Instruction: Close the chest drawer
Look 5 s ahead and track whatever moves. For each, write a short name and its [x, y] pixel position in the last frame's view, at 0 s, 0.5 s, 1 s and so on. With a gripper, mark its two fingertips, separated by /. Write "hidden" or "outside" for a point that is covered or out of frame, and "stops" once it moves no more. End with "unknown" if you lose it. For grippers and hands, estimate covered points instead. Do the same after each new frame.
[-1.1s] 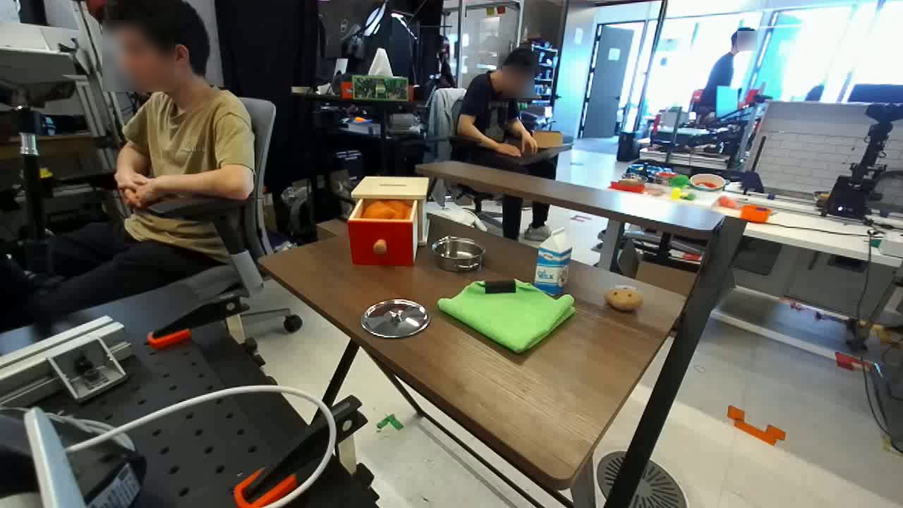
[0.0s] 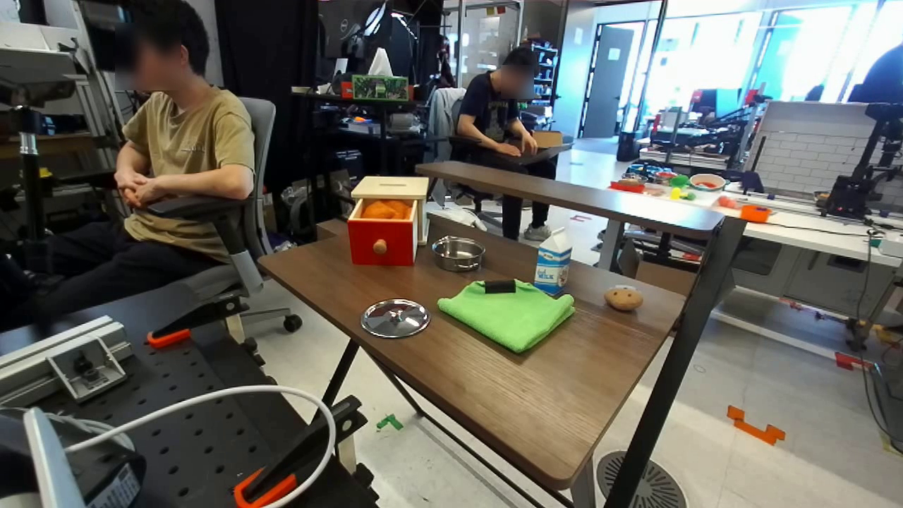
gripper: [117, 69]/[125, 59] [222, 192]/[234, 171] [268, 268]/[271, 249] [328, 268]/[303, 256] [320, 249]/[294, 234] [352, 261]/[329, 249] [388, 260]/[350, 248] [409, 257]/[364, 251] [395, 252]/[349, 249] [398, 237]/[353, 234] [396, 220]/[353, 218]

